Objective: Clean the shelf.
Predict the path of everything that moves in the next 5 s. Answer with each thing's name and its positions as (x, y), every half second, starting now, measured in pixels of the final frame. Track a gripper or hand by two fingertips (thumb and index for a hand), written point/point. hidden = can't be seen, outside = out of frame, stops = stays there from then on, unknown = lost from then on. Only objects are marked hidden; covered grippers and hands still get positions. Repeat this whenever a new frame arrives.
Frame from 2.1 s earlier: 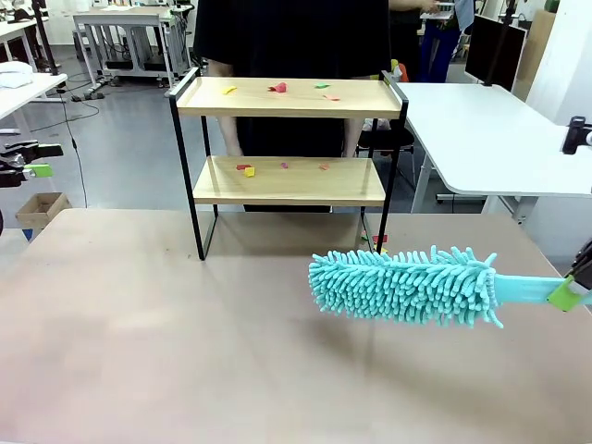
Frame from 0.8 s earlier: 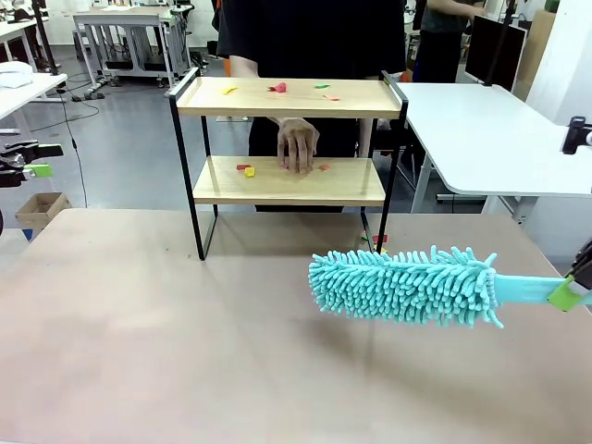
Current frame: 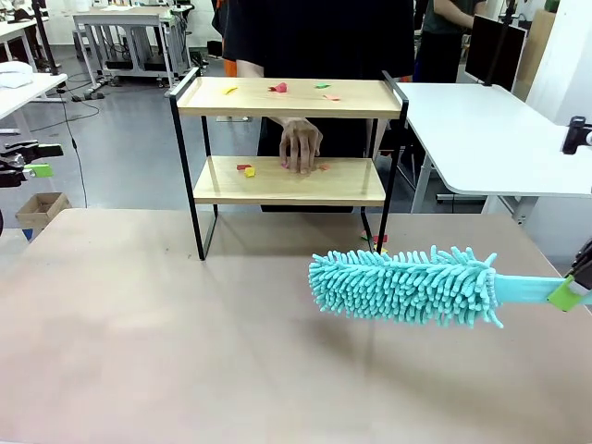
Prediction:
turquoise microfiber duster: (442, 288) (439, 289) (377, 250) (330, 228) (292, 208) (286, 189) (254, 174) (232, 170) (224, 168) (224, 168) (222, 174)
hand on the left: (318, 155)/(312, 169) (317, 155)/(311, 169) (316, 155)/(310, 169) (275, 163)/(269, 176) (242, 168)/(237, 181) outside outside outside outside outside outside
robot's right gripper: (559, 300)/(558, 304) (553, 301)/(552, 305) (459, 271)/(456, 274) (365, 235)/(359, 236) (340, 241)/(334, 242) (333, 228)/(327, 228) (283, 208)/(276, 208) (258, 206)/(251, 205) (235, 200)/(227, 199) (230, 197)/(222, 196) (218, 210)/(211, 209)

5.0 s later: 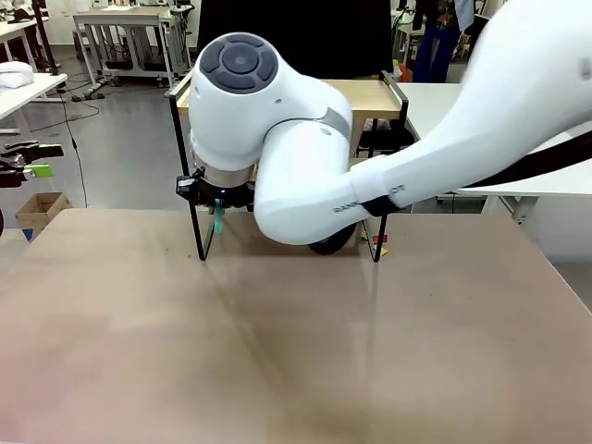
turquoise microfiber duster: (222, 174) (218, 176) (227, 175) (257, 172) (316, 172) (360, 172) (365, 172) (361, 163) (343, 168) (309, 195) (321, 227)
robot's right gripper: (218, 210)/(211, 209) (207, 209)/(200, 208) (217, 205)/(210, 203) (258, 206)/(252, 204) (332, 208)/(326, 206) (381, 206)/(374, 205) (379, 203)/(371, 204) (369, 190)/(362, 190) (366, 202)/(358, 203) (348, 216)/(342, 218) (393, 252)/(390, 254)

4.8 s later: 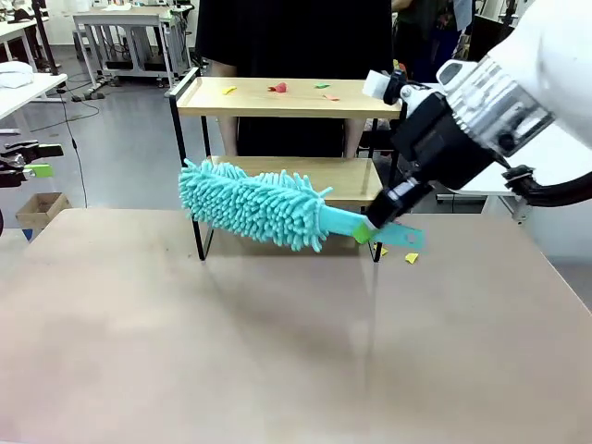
turquoise microfiber duster: (289, 211) (369, 250) (436, 286) (452, 312) (455, 317) (455, 317) (455, 317) (455, 317) (455, 317) (450, 315) (352, 231)
hand on the left: outside outside outside outside outside (286, 128)/(278, 138) (297, 105)/(289, 118) (308, 83)/(299, 99) (319, 61)/(310, 80) (318, 61)/(310, 80) (313, 61)/(310, 76)
robot's right gripper: (365, 238)/(360, 240) (457, 266)/(455, 269) (580, 302)/(580, 306) outside outside outside outside outside outside outside (480, 252)/(480, 255)

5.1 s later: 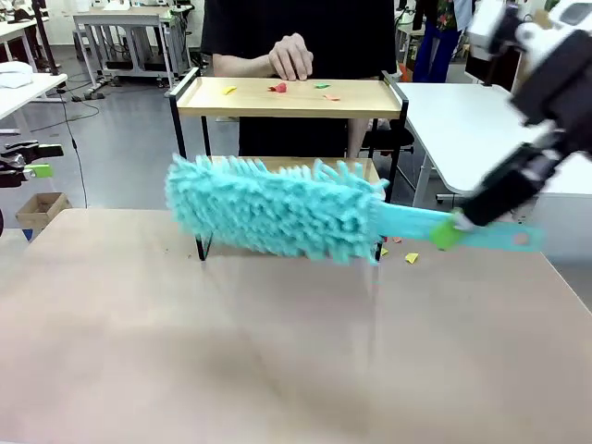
turquoise microfiber duster: (333, 214) (317, 207) (289, 185) (245, 139) (201, 93) (180, 32) (185, 19) (196, 45) (202, 65) (196, 72) (192, 74)
hand on the left: (312, 61)/(310, 75) (279, 128)/(276, 140) (260, 167)/(255, 179) outside outside outside outside outside outside outside outside
robot's right gripper: (446, 241)/(444, 243) (423, 235)/(420, 237) (362, 210)/(357, 213) (251, 128)/(241, 129) (246, 128)/(237, 129) (228, 92)/(218, 91) (206, 69)/(195, 67) (203, 70)/(194, 67) (200, 79)/(191, 77) (191, 93)/(182, 90) (179, 99)/(170, 96)

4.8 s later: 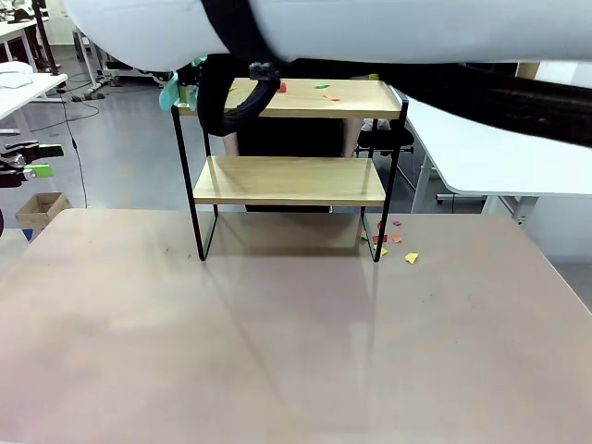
turquoise microfiber duster: (192, 74) (190, 74) (192, 76) (205, 78) (250, 80) (302, 78) (351, 80) (370, 76) (389, 73) (408, 70) (407, 37)
crumpled red paper scrap: (281, 87) hidden hidden hidden (286, 86) (332, 89) (376, 91) (385, 146) (393, 200) (402, 255) (402, 255)
red paper strip: hidden hidden hidden hidden (281, 88) (327, 90) (373, 92) (378, 156) (383, 220) (388, 284) (388, 284)
green paper scrap: (321, 86) hidden hidden hidden hidden hidden hidden hidden hidden (409, 284) (409, 284)
orange paper strip: (332, 98) hidden hidden hidden (332, 98) (333, 98) (371, 100) (372, 159) (374, 219) (376, 278) (376, 278)
robot's right gripper: (182, 95)/(173, 93) (183, 101)/(175, 99) (176, 103)/(167, 101) (205, 92)/(196, 89) (248, 98)/(240, 95) (303, 92)/(294, 90) (356, 101)/(347, 99) (430, 95)/(420, 94) (438, 81)/(428, 80) (431, 86)/(421, 85) (448, 41)/(436, 40)

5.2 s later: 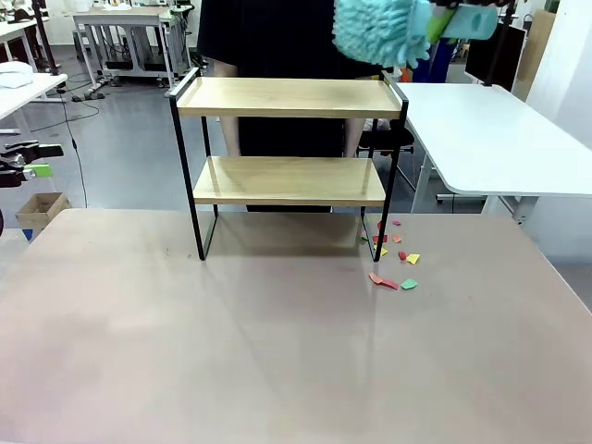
turquoise microfiber duster: (407, 24) (339, 65) (379, 227) (418, 320) (429, 327) (430, 339) (430, 338) (429, 336) (413, 274) (405, 241) (405, 243)
robot's left gripper: (51, 172)/(61, 152) (51, 172)/(61, 152) (51, 172)/(61, 152) (51, 172)/(61, 152) (51, 172)/(61, 152) (51, 172)/(61, 152) (51, 172)/(61, 152) (51, 173)/(61, 152) (67, 180)/(82, 159) (53, 203)/(71, 177) (54, 204)/(73, 178)
robot's right gripper: (443, 35)/(432, 34) (414, 86)/(406, 86) (493, 223)/(491, 229) (572, 298)/(573, 305) (586, 323)/(587, 331) (589, 330)/(590, 337) (589, 330)/(590, 337) (589, 330)/(590, 337) (552, 263)/(553, 269) (542, 226)/(544, 232) (542, 227)/(544, 233)

